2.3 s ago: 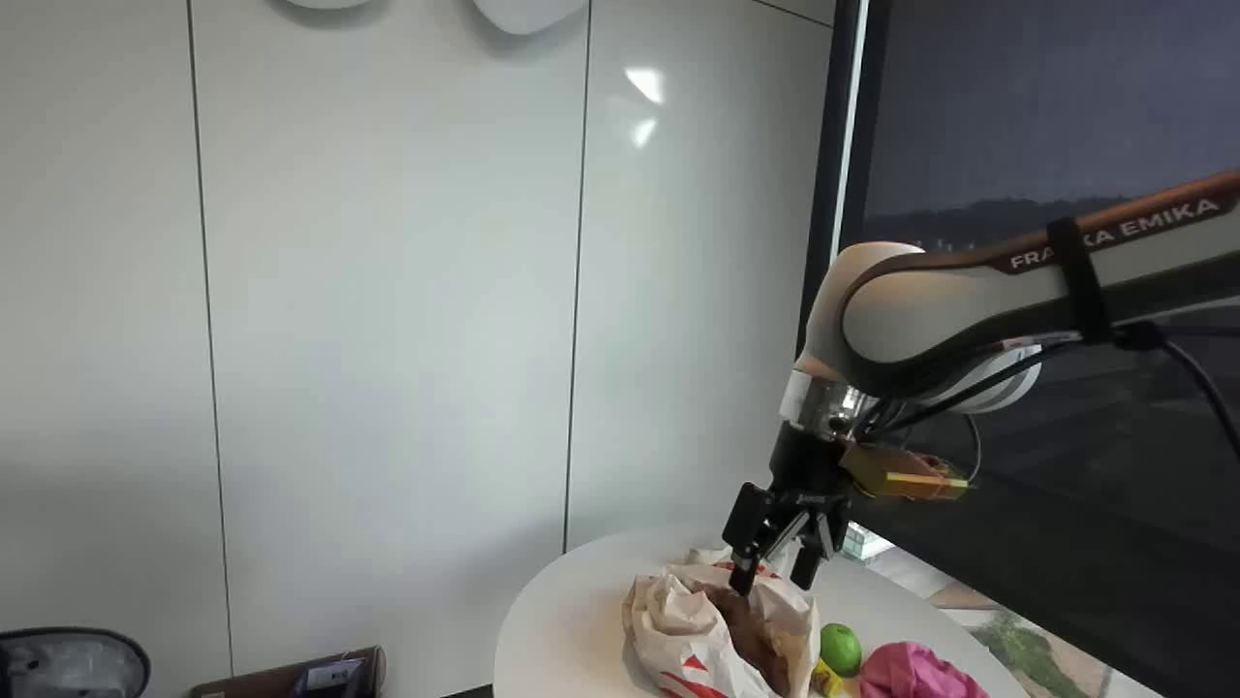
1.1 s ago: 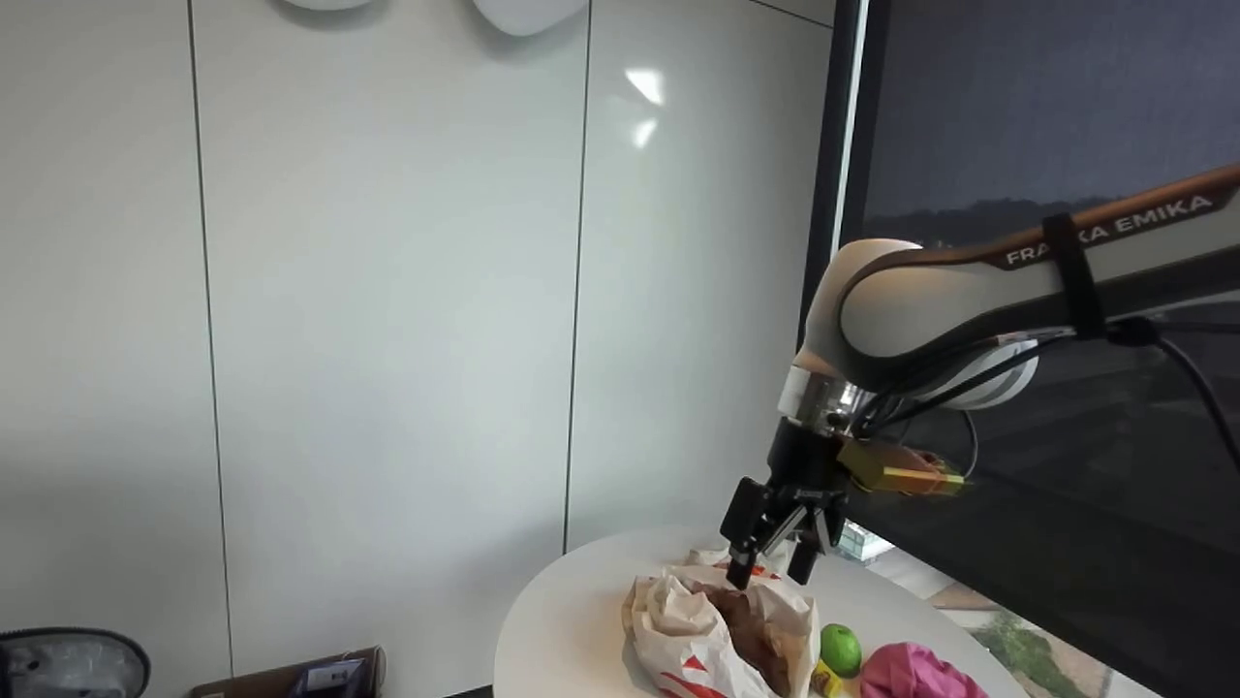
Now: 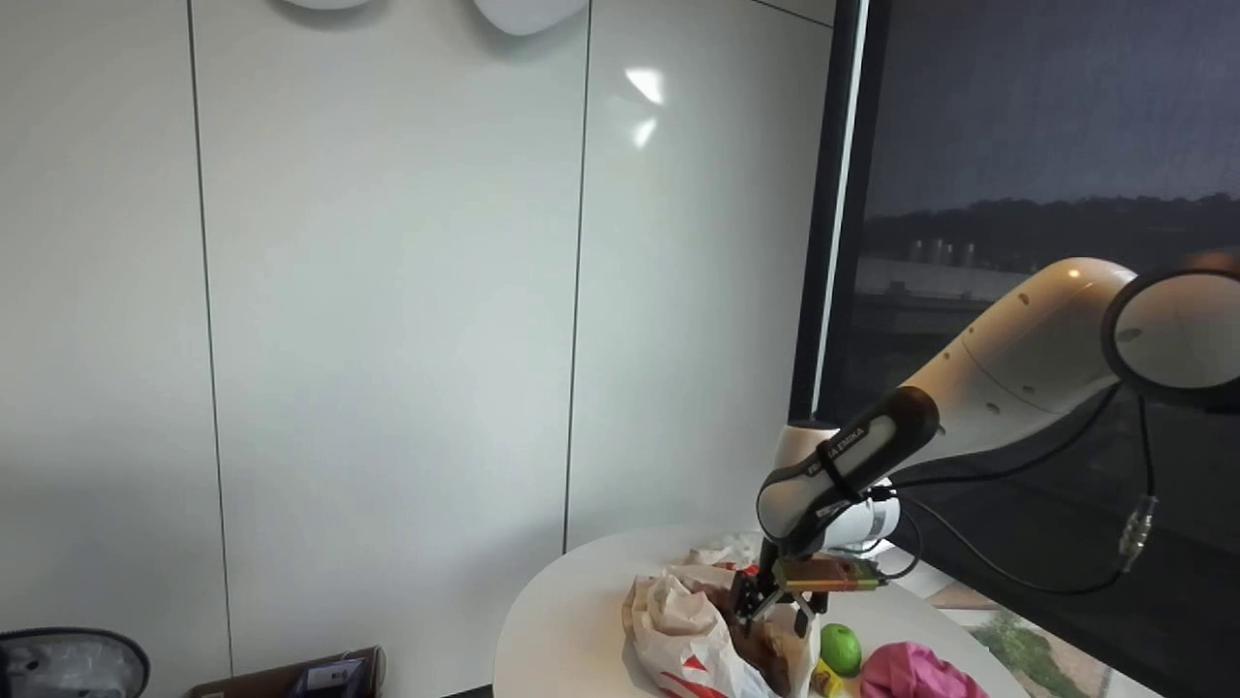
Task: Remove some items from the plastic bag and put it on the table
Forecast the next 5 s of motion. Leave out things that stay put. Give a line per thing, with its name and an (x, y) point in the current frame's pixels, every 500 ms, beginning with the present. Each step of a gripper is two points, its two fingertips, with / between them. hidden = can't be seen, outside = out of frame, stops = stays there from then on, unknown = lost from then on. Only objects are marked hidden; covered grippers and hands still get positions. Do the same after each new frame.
brown plush toy: (748, 636) (749, 639) (750, 642) (750, 647) (750, 651) (748, 613) (777, 611) (834, 661) hidden hidden hidden
gripper: (797, 632)/(747, 634) (788, 625)/(740, 632) (786, 639)/(739, 645) (786, 660)/(747, 665) (775, 663)/(763, 663) (781, 621)/(774, 621) (814, 602)/(805, 602) (898, 645)/(887, 646) outside (948, 687)/(901, 691) (909, 622)/(853, 625)

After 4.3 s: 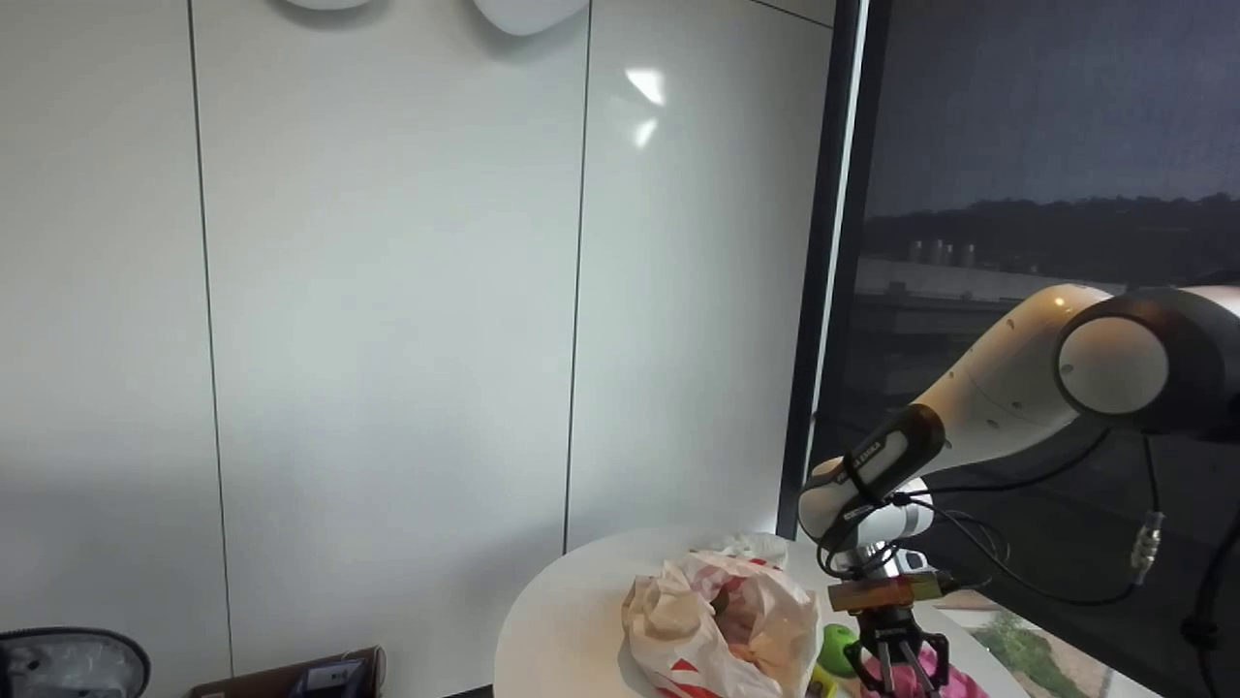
gripper: outside (947, 640)/(888, 644) (846, 621)/(797, 628) (803, 636)/(760, 647) (810, 636)/(769, 649) (764, 631)/(727, 645) (731, 617)/(699, 636) (713, 625)/(687, 648) (711, 632)/(702, 642) (720, 623)/(717, 626) (757, 621)/(754, 624)

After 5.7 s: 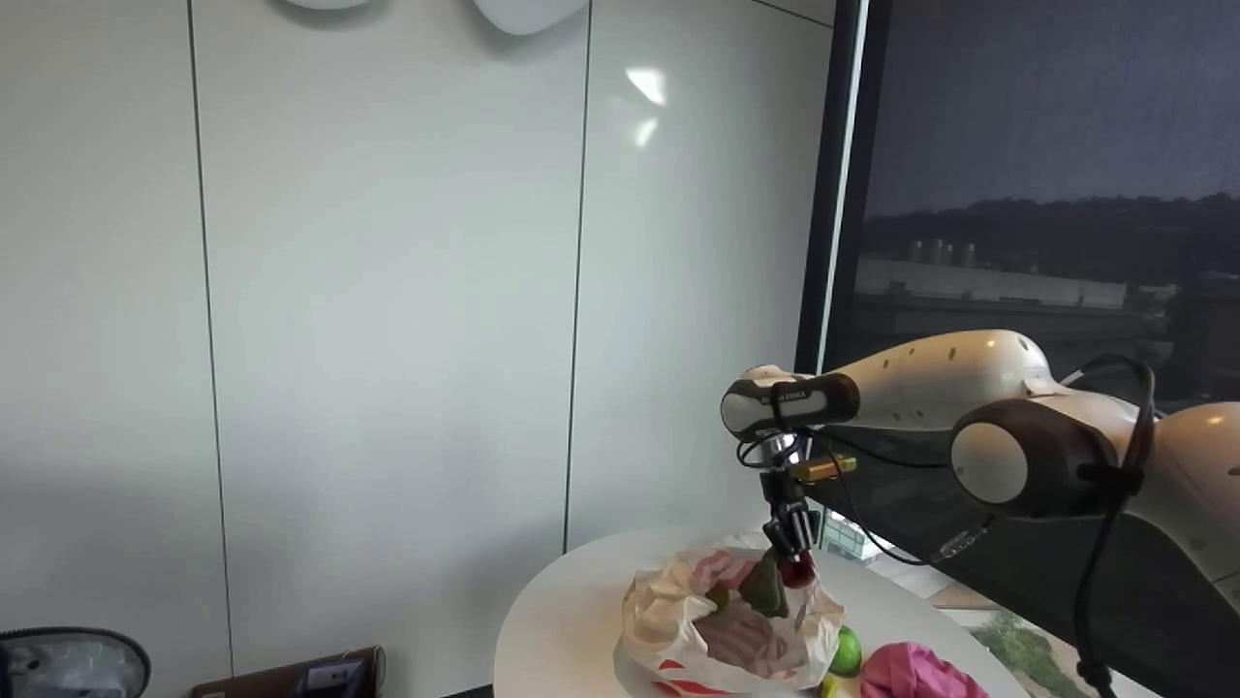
red plush radish with green leaves: (777, 580) (826, 571) (855, 614) (860, 651) stops
gripper: (810, 573)/(806, 574) (862, 556)/(857, 557) (900, 620)/(895, 621) (894, 630)/(866, 639) (819, 549)/(777, 558) (760, 591)/(719, 588) (741, 611)/(701, 598) (724, 606)/(686, 586) (717, 615)/(680, 589) (719, 619)/(685, 593) (727, 595)/(697, 571)

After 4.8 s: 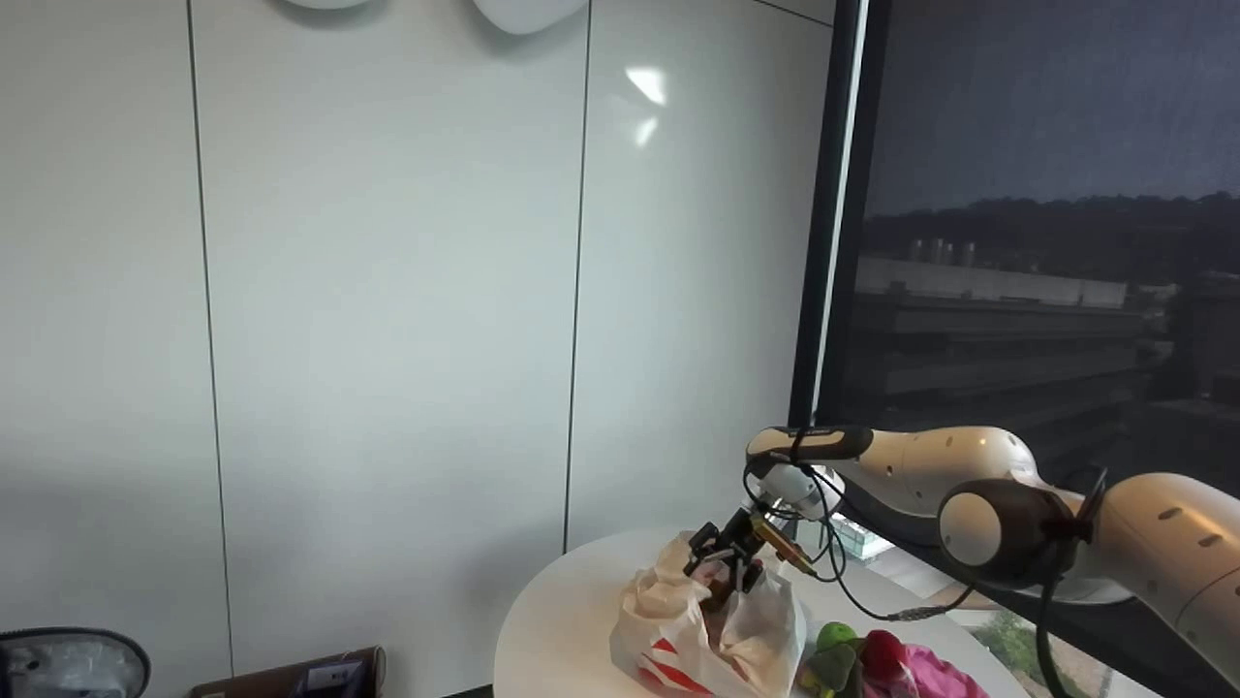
orange fruit: hidden (697, 622) (697, 622) hidden (697, 626) hidden hidden hidden (699, 618) (731, 602) (778, 582)
gripper: (721, 603)/(690, 578) (739, 600)/(707, 576) (750, 614)/(717, 594) (739, 629)/(704, 620) (731, 629)/(696, 633) (728, 626)/(695, 633) (717, 621)/(685, 631) (706, 619)/(678, 629) (706, 616)/(682, 627) (738, 602)/(714, 611) (802, 580)/(776, 587)

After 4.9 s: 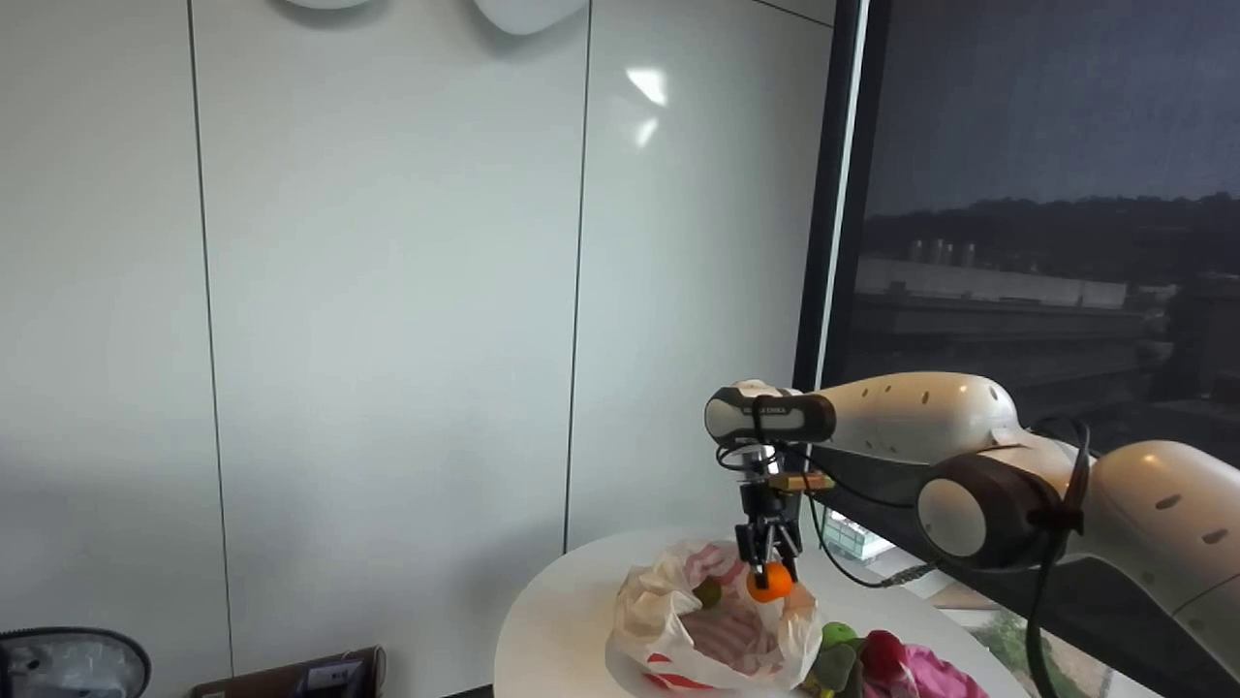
white and red plastic bag: (717, 617) (721, 616) (713, 623) (711, 624) (711, 624) (711, 625) (711, 626) (711, 626) (708, 626) (699, 625) (690, 621)
orange fruit: (769, 582) (829, 587) (855, 615) (858, 627) (861, 609) (865, 598) (869, 592) stops
bright green round fruit: (837, 646) (835, 643) (824, 628) (808, 611) stops
gripper: (793, 581)/(768, 588) (862, 583)/(831, 594) (878, 615)/(847, 630) (886, 630)/(849, 651) (828, 556)/(792, 575) (760, 548)/(723, 560) (742, 604)/(708, 614) (757, 623)/(725, 634) (751, 625)/(720, 638) (729, 623)/(699, 637) (713, 616)/(683, 629)

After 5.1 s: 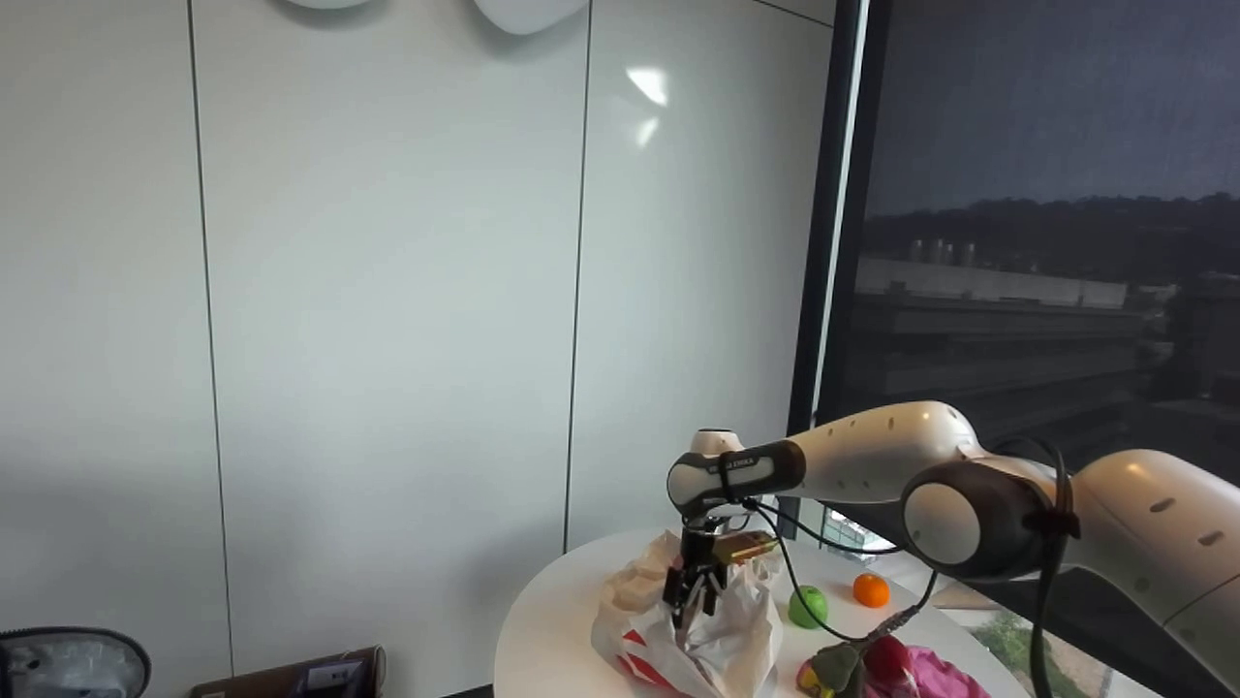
gripper: (710, 614)/(681, 626) (698, 609)/(670, 620) (692, 593)/(667, 604) (691, 604)/(667, 617) (695, 611)/(672, 628) (709, 591)/(686, 604) (722, 601)/(700, 602) (728, 616)/(705, 611) (716, 612)/(693, 615) (729, 602)/(707, 614) (724, 595)/(701, 615)

